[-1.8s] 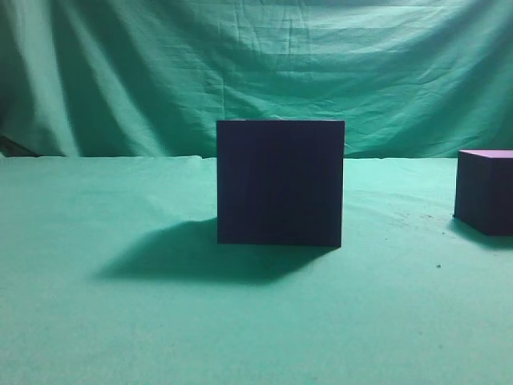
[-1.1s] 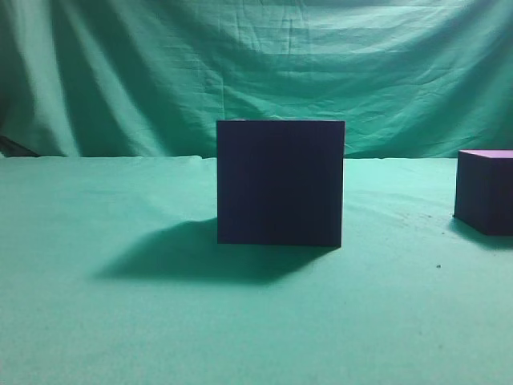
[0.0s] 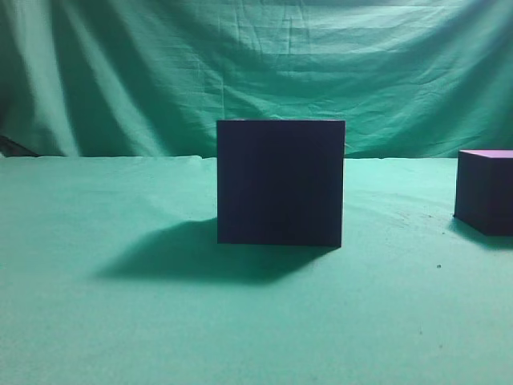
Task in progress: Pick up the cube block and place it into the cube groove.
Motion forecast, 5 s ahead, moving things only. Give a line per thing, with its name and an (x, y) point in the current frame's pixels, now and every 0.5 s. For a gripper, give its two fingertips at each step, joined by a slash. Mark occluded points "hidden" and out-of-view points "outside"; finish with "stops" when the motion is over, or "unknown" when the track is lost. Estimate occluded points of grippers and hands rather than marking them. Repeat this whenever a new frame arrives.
small purple cube: (508, 191) (508, 191) (508, 191) (508, 191) (494, 152) (429, 75) (337, 23) (316, 52) (302, 72) (284, 76) (295, 78)
robot gripper: outside outside (481, 113)/(511, 113) (474, 158)/(511, 158) (461, 148)/(511, 148) (451, 111)/(511, 111) outside outside (254, 69)/(348, 74) (238, 71)/(328, 78) (248, 74)/(340, 77)

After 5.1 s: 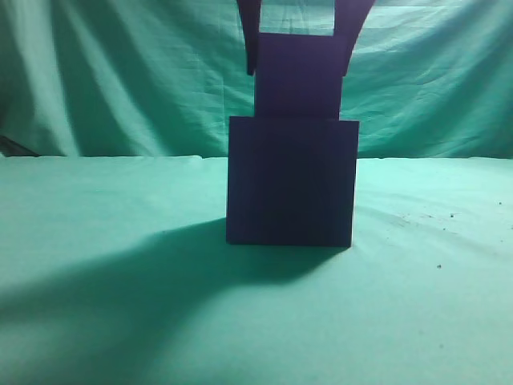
small purple cube: (298, 78) (302, 92) (307, 106) (311, 126) hidden hidden hidden hidden hidden hidden hidden
large dark box with cube groove: (292, 181) (298, 183) (304, 185) (310, 188) stops
robot gripper: (251, 75)/(344, 76) (253, 90)/(348, 91) (256, 105)/(352, 106) (258, 118)/(359, 116) outside outside outside outside outside outside outside

